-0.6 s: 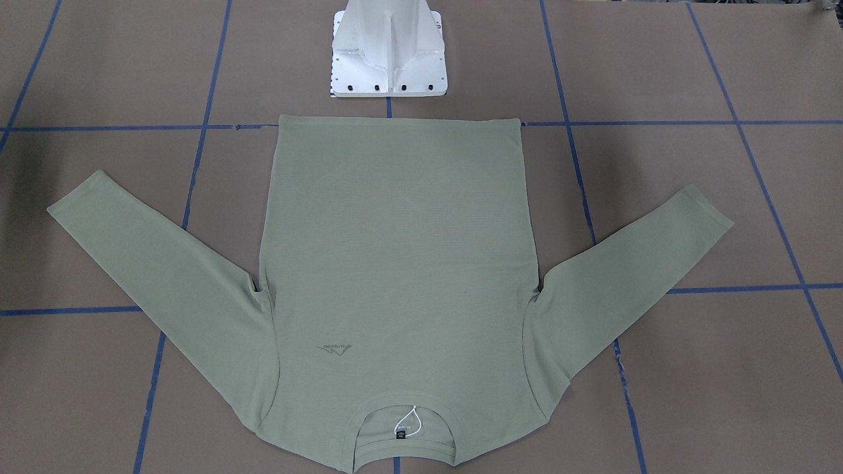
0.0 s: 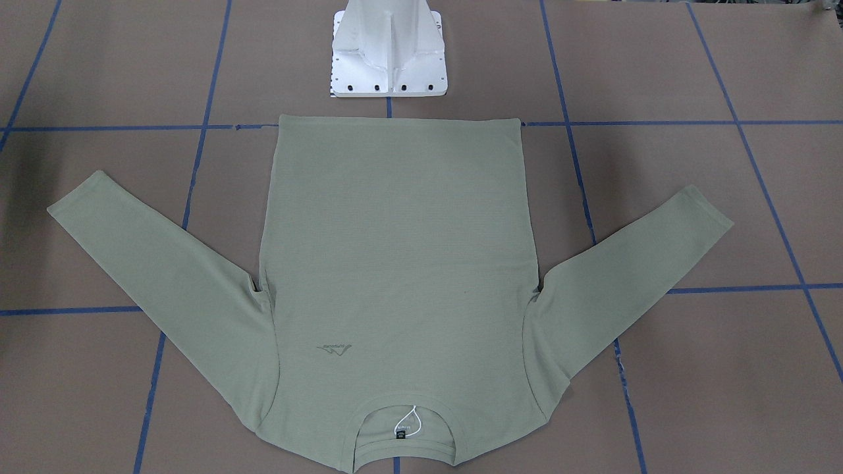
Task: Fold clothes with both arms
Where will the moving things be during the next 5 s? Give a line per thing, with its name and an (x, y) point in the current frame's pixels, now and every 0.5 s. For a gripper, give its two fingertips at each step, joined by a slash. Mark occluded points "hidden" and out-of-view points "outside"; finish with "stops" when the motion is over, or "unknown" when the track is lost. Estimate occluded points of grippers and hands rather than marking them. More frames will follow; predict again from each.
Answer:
robot's right gripper: outside outside (0, 232)/outside (54, 222)/(16, 223) (67, 217)/(33, 212) (69, 215)/(37, 208) (68, 213)/(39, 204) (74, 212)/(45, 204) (73, 213)/(48, 205) (63, 210)/(59, 208) (63, 198)/(62, 198)

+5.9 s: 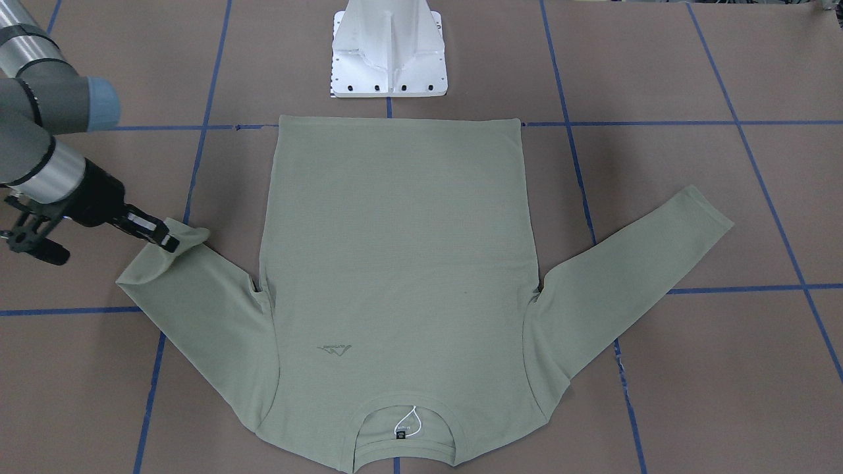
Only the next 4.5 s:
green long-sleeved shirt: (402, 298) (417, 296) (422, 295) stops
robot's left gripper: outside outside outside outside outside outside (841, 220)/(795, 204) (785, 226)/(747, 218) (766, 228)/(729, 222) (748, 225)/(714, 219)
robot's right gripper: (207, 257)/(207, 257) (379, 291)/(378, 291) (491, 276)/(490, 276) (530, 261)/(529, 261) (539, 281)/(538, 280) (568, 278)/(537, 277) (579, 280)/(520, 277) (498, 306)/(445, 300) (450, 314)/(401, 307) (444, 317)/(395, 309)

